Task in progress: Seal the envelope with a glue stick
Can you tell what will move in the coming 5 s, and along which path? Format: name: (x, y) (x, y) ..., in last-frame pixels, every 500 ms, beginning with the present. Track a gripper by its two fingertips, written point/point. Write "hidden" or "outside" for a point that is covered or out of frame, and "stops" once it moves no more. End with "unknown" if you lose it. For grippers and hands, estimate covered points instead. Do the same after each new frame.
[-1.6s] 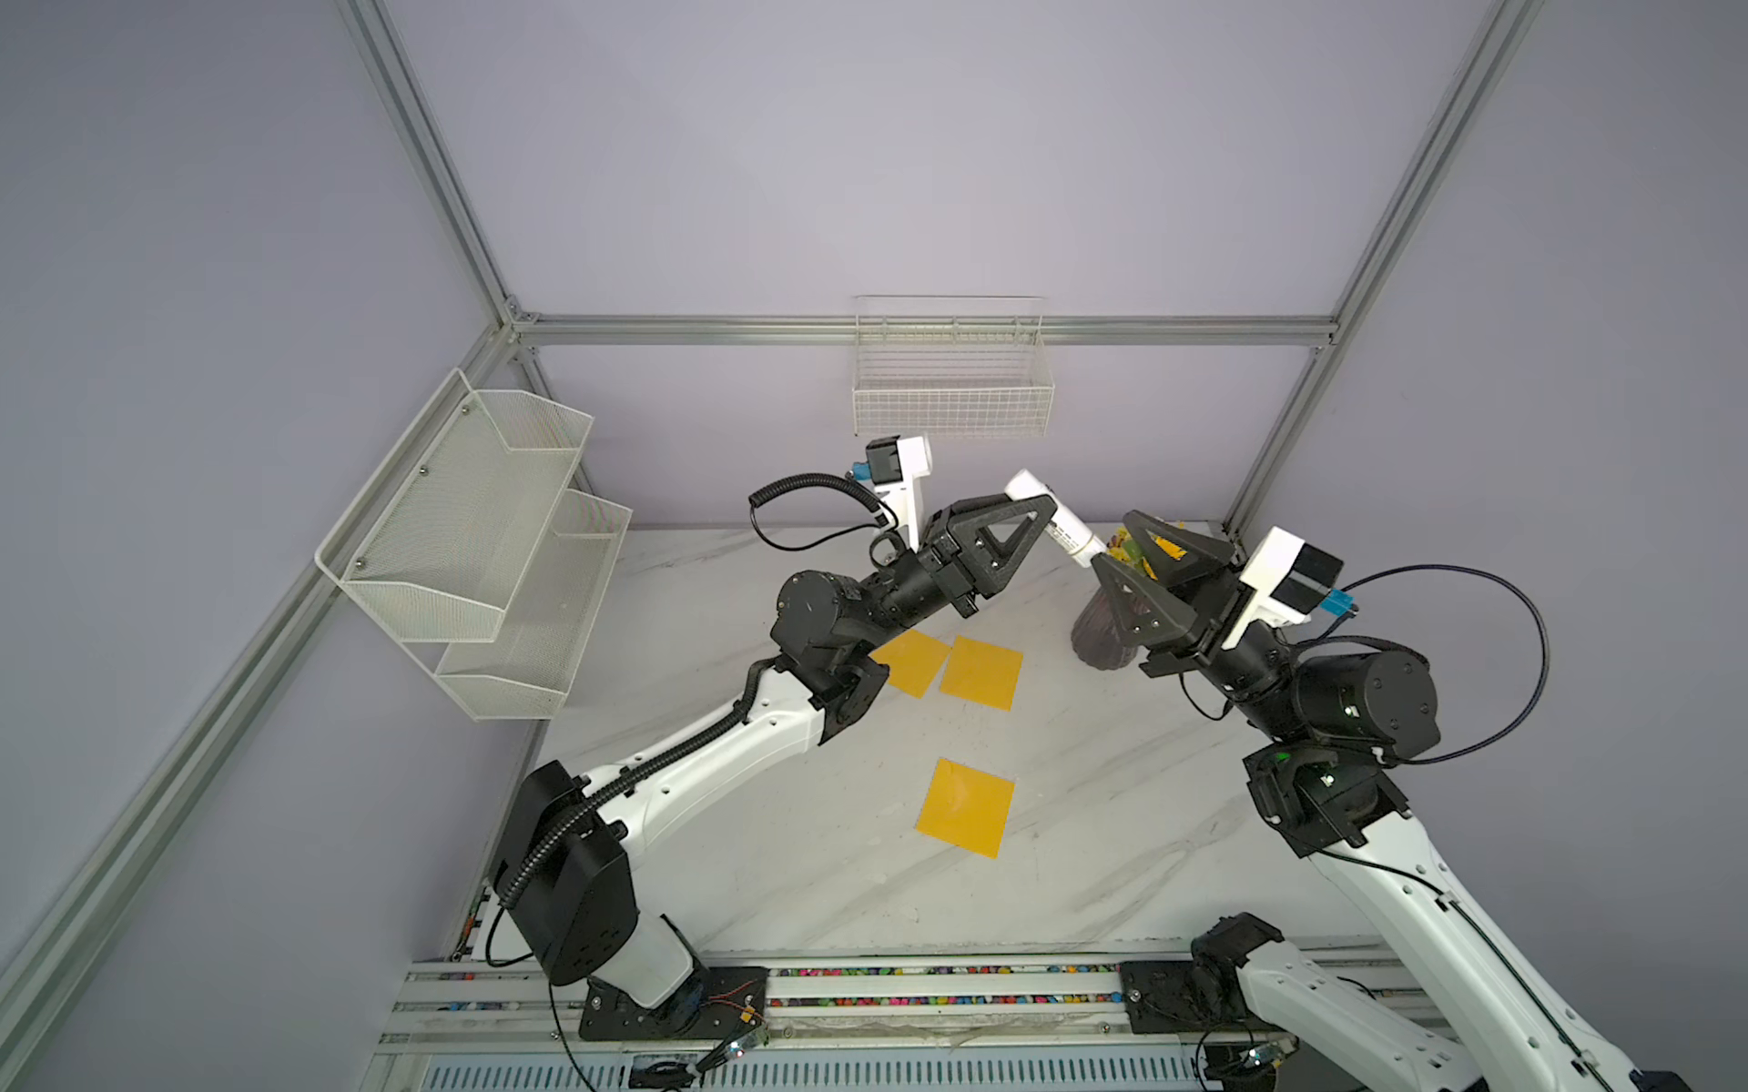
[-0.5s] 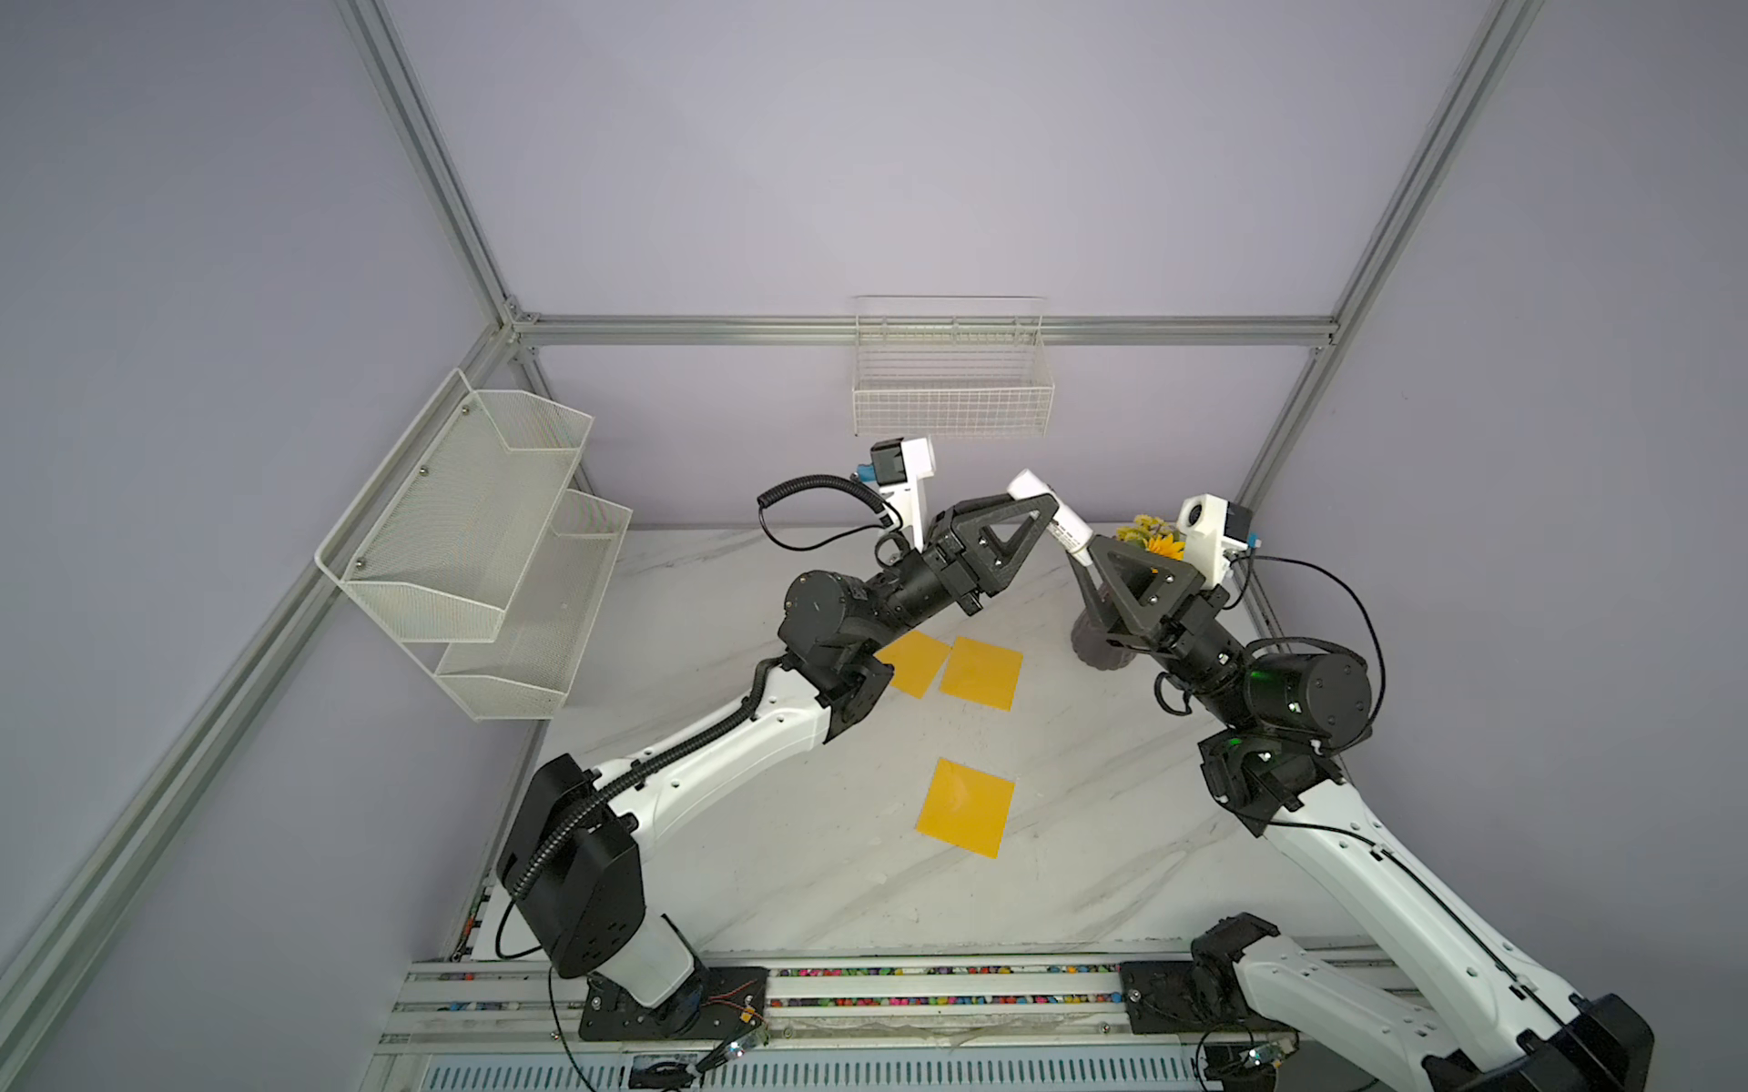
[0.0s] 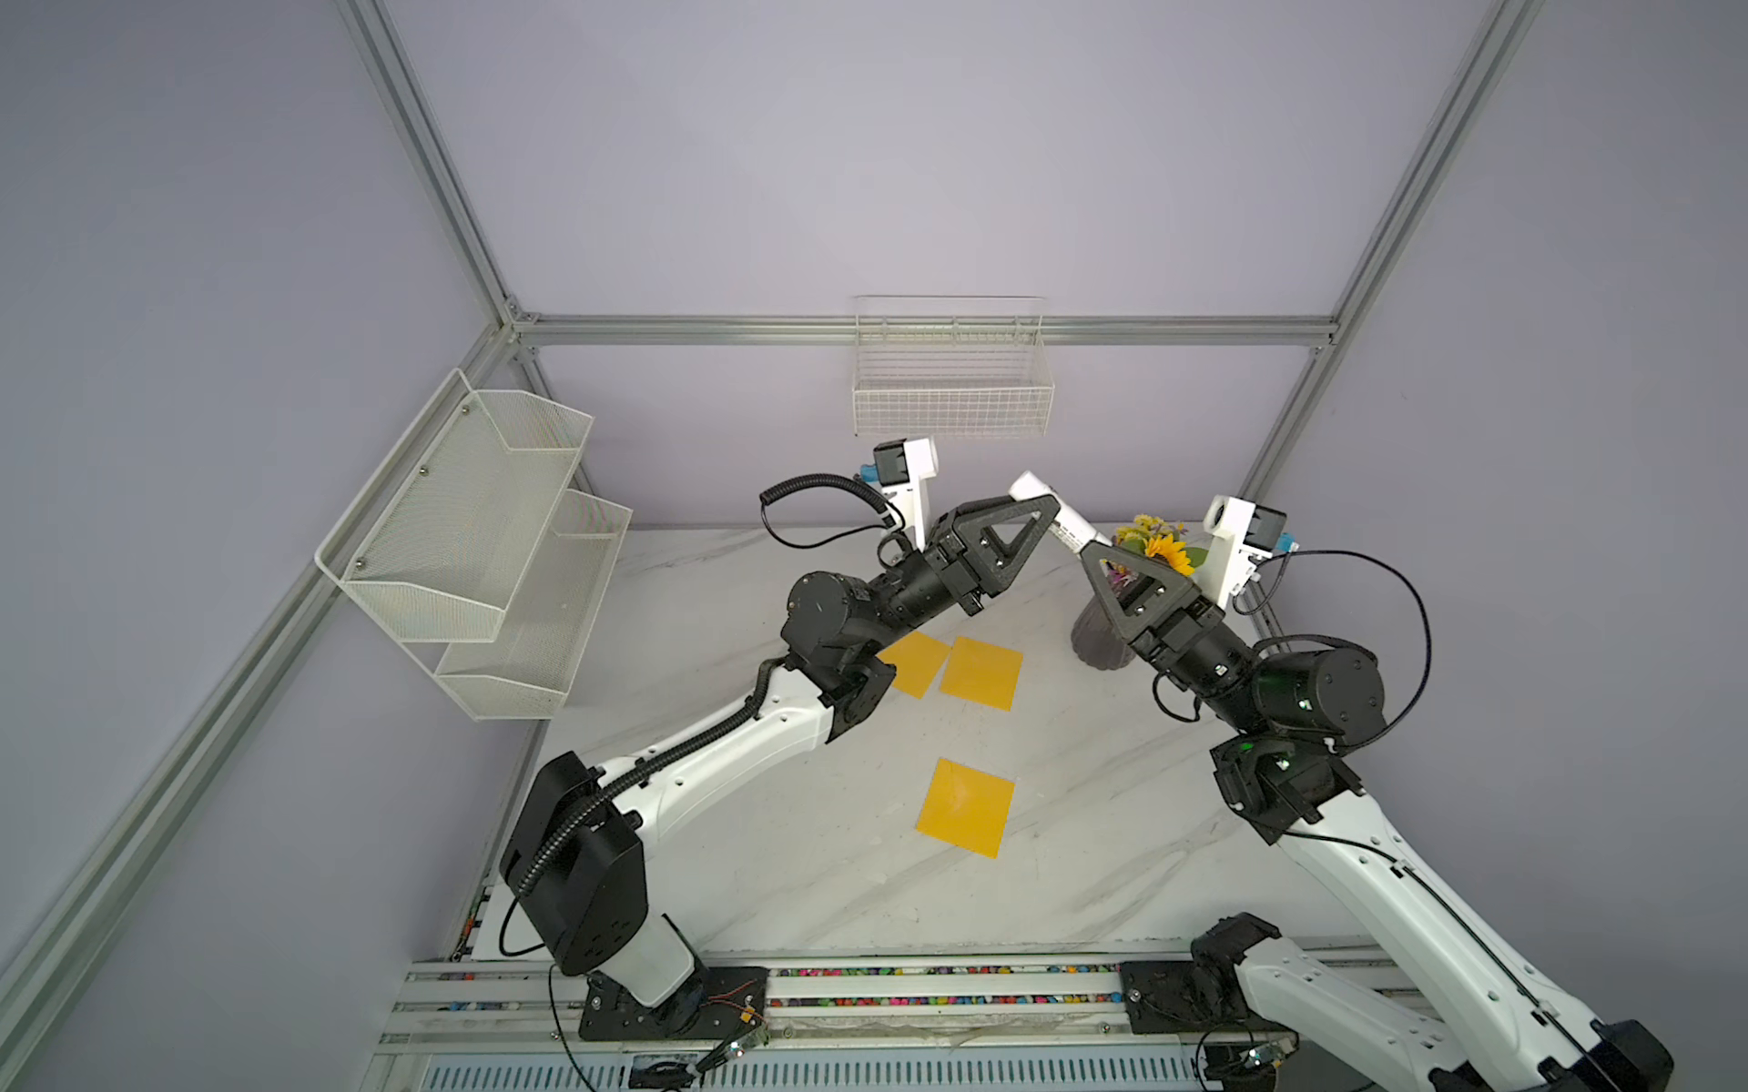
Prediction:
white glue stick: (1062, 521) (1064, 523) (1067, 524) (1072, 523) (1068, 521) (1071, 539) (1074, 556) (1075, 573) (1070, 593) (1065, 612) (1061, 623)
robot's left gripper: (1052, 494)/(1054, 501) (1059, 504)/(1059, 513) (1054, 496)/(1054, 503) (1058, 499)/(1058, 504) (1054, 495)/(1055, 500) (1056, 497)/(1057, 501) (1036, 532)/(1052, 539) (931, 606)/(974, 615) (850, 668)/(890, 675) (823, 668)/(861, 673) (827, 683)/(851, 685)
robot's right gripper: (1086, 548)/(1082, 543) (1095, 587)/(1122, 552) (1090, 549)/(1120, 515) (1056, 530)/(1082, 497) (1039, 527)/(1064, 495) (1044, 524)/(1062, 502) (1061, 540)/(1077, 523) (1048, 582)/(1062, 571) (1038, 614)/(1051, 604) (1044, 624)/(1057, 614) (1042, 633)/(1055, 623)

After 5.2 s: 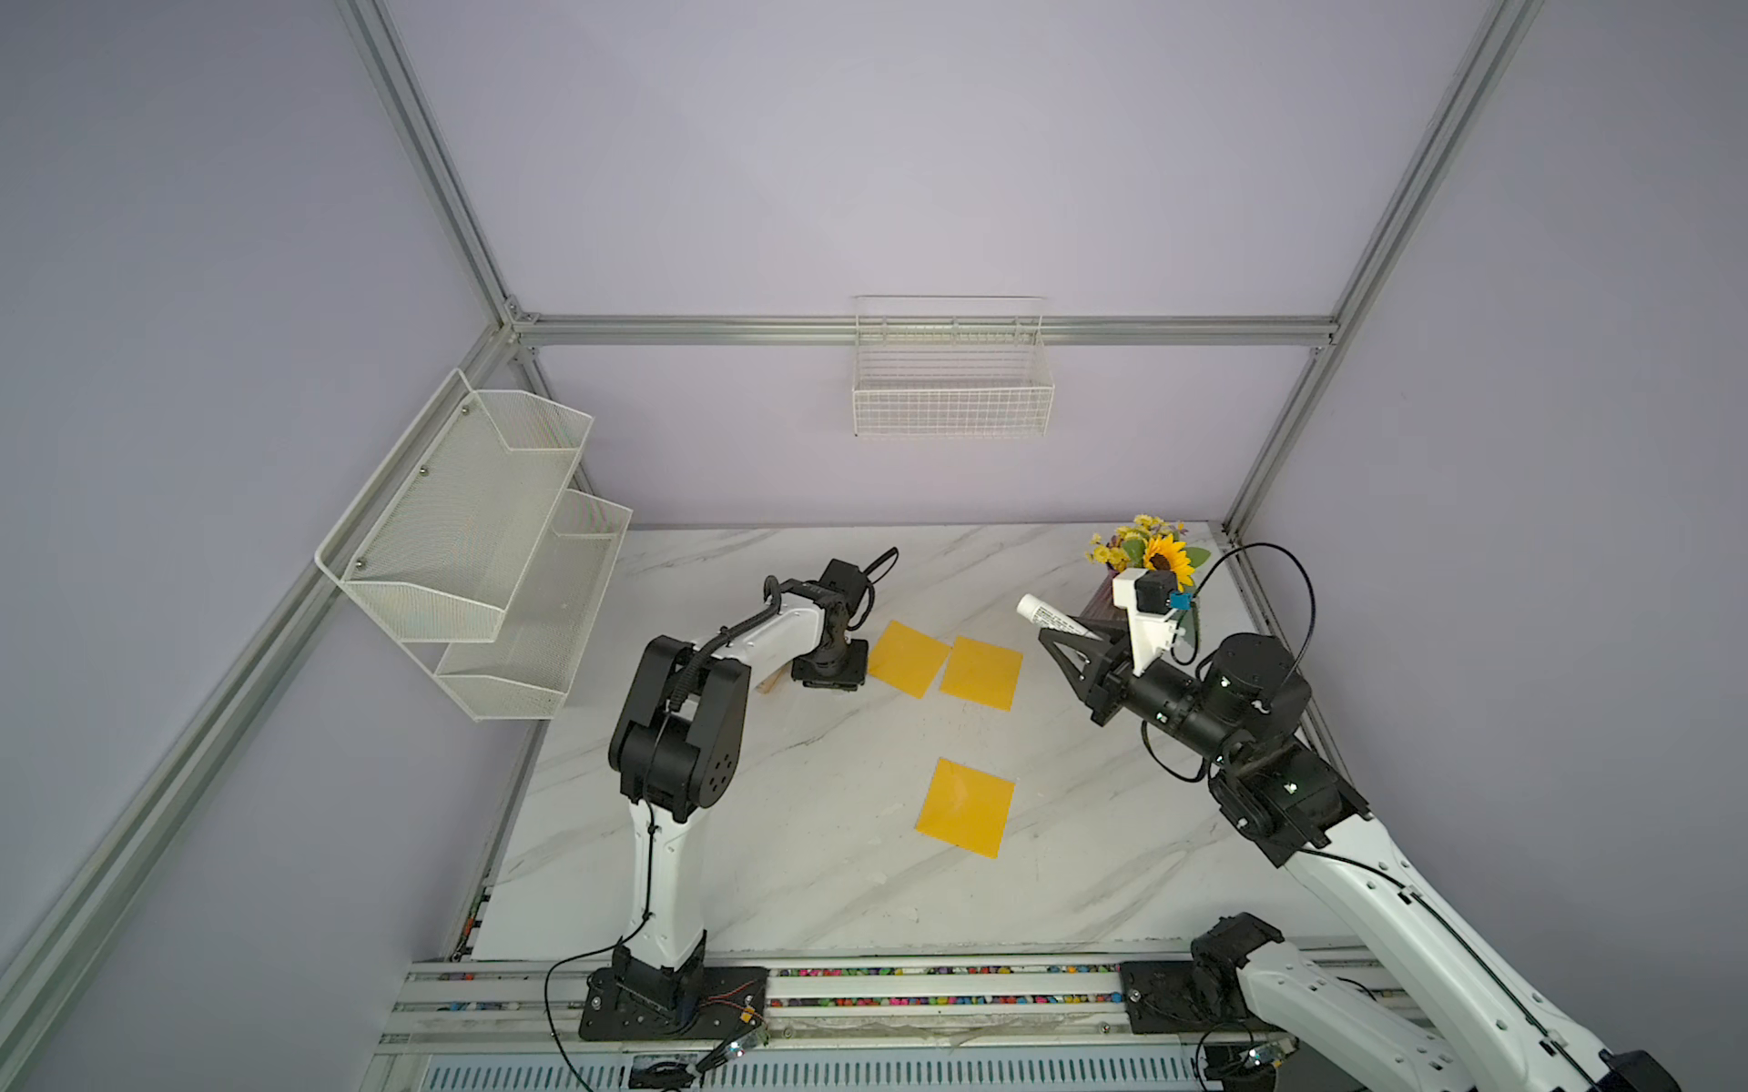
white glue stick: (1060, 625) (1060, 628) (1060, 620) (1058, 606) (1054, 607) (1050, 622) (1045, 633) (1038, 628) (1031, 623) (1028, 627) (1027, 654)
translucent glue cap: hidden hidden hidden (931, 579) (936, 583) (944, 590) (951, 596) (952, 602) (953, 608) (955, 609) (963, 626)
robot's left gripper: (829, 682)/(850, 683) (834, 678)/(848, 679) (847, 647)/(861, 648) (897, 590)/(910, 594) (929, 571)/(933, 588) (928, 579)/(928, 603) (944, 583)/(944, 606) (943, 592)/(940, 618) (945, 596)/(942, 622) (952, 597)/(949, 623) (959, 613)/(956, 638)
robot's right gripper: (1042, 634)/(1055, 624) (1042, 637)/(1054, 627) (1042, 634)/(1054, 624) (1038, 613)/(1048, 601) (1046, 604)/(1049, 584) (1050, 618)/(1046, 593) (1027, 657)/(1019, 627) (1020, 643)/(1014, 614) (1014, 645)/(1008, 617) (1008, 649)/(1004, 623) (1001, 671)/(999, 647)

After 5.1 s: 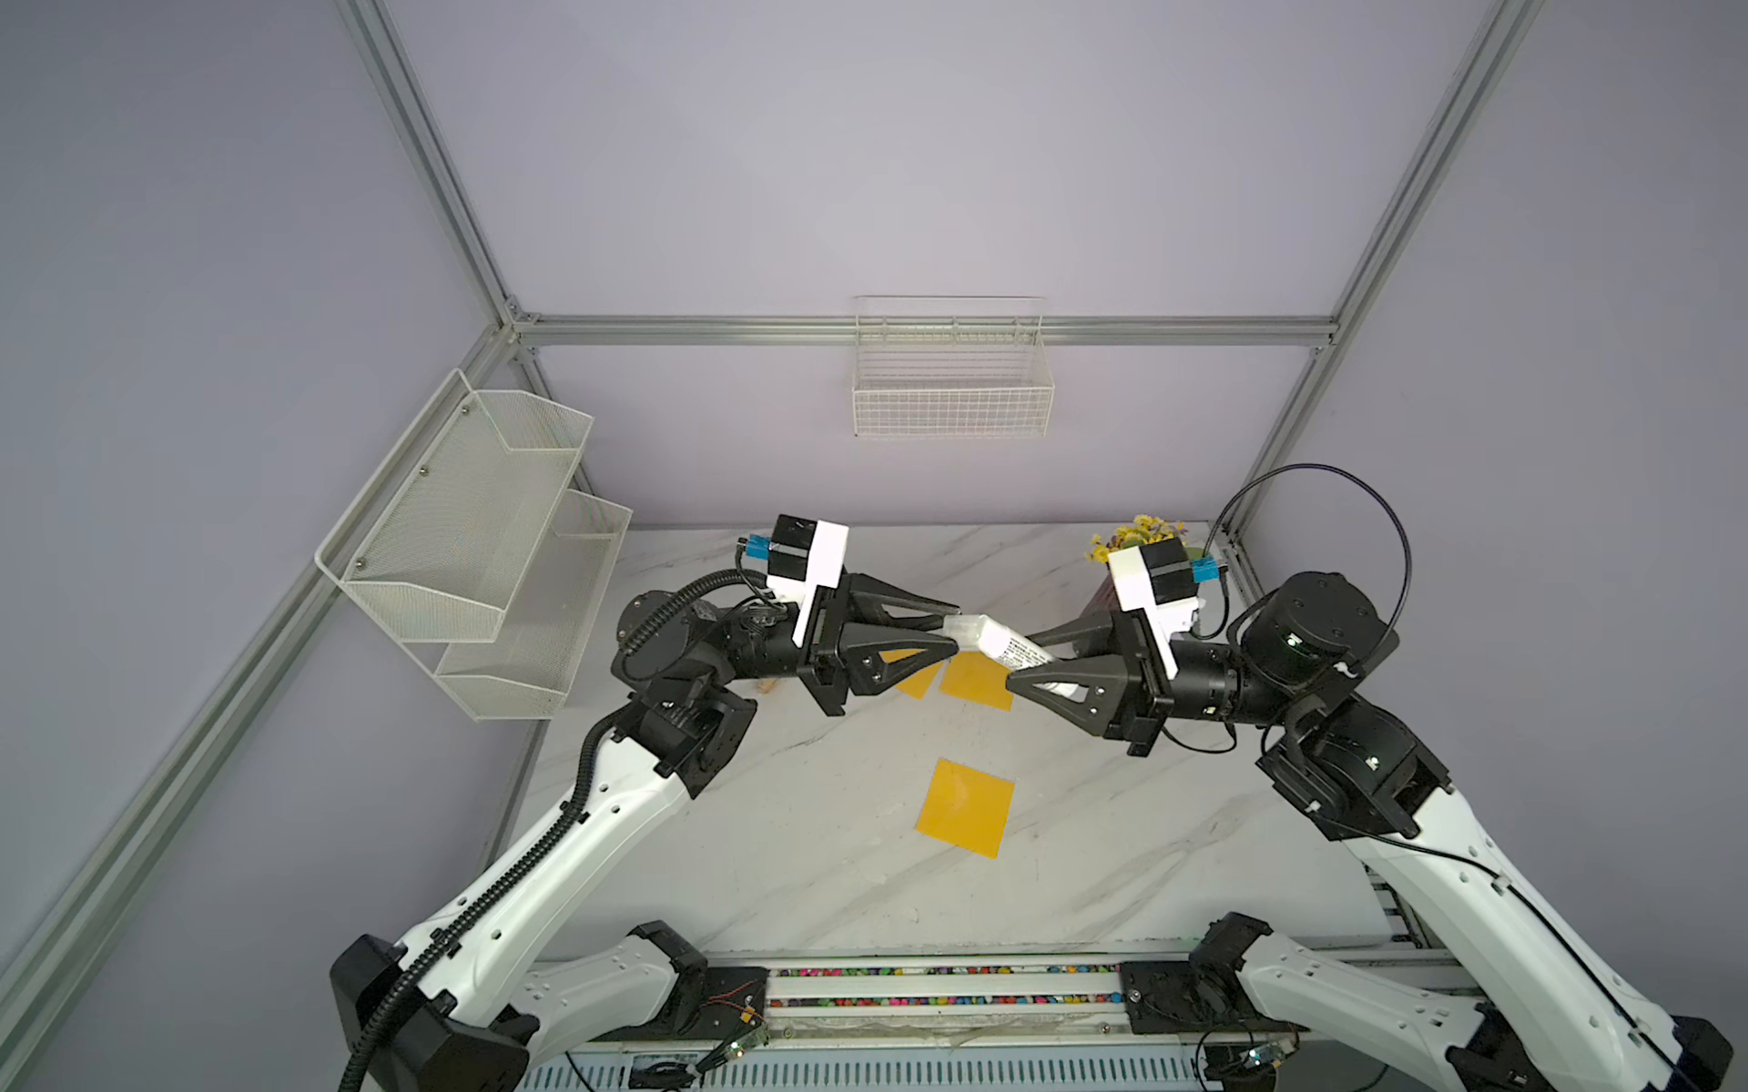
white glue stick: (1027, 661) (1036, 704) (1053, 726) (1025, 716) (1024, 730) (1050, 756) stops
translucent glue cap: (964, 631) (978, 669) (1000, 695) (982, 688) (998, 704) (1042, 731) stops
robot's left gripper: (960, 619)/(957, 644) (975, 654)/(973, 676) (1006, 687)/(1003, 706) (998, 668)/(1006, 704) (912, 664)/(952, 717) (828, 697)/(887, 719) (769, 701)/(842, 710) (692, 686)/(762, 688) (669, 670)/(735, 673) stops
robot's right gripper: (1003, 677)/(1001, 654) (1014, 719)/(1014, 698) (1025, 743)/(1027, 724) (1010, 724)/(1015, 707) (1002, 735)/(1015, 729) (1041, 764)/(1057, 764) (1034, 726)/(1075, 728) (1104, 647)/(1173, 661) (1132, 663)/(1195, 679) (1114, 656)/(1176, 667) (1113, 656)/(1176, 666)

